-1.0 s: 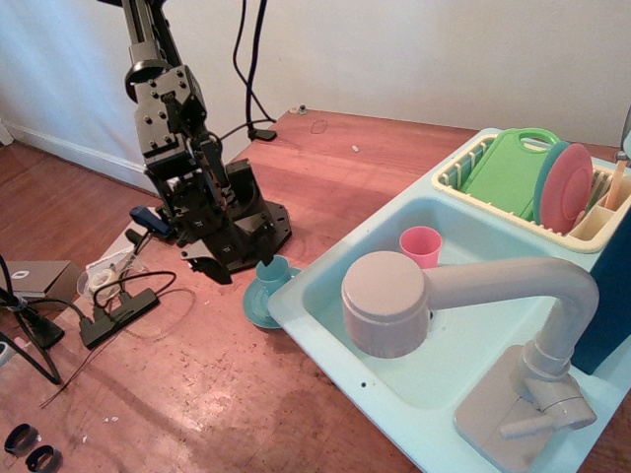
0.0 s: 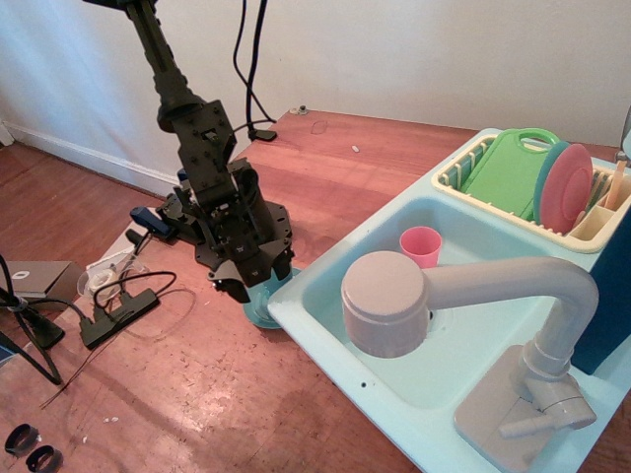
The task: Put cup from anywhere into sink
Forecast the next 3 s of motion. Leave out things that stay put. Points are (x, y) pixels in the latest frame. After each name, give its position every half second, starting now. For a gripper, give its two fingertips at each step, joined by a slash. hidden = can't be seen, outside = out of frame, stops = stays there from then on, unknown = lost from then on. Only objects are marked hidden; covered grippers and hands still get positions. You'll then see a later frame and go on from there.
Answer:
teal plastic cup: (274, 275) (279, 276) (287, 277) (281, 216) (342, 203) (394, 231) (406, 263)
black robot gripper: (246, 302)/(282, 279) (261, 299)/(287, 282) (273, 291)/(286, 280) (262, 230)/(277, 217) (319, 219)/(337, 205) (370, 248)/(389, 235) (384, 277)/(402, 264)

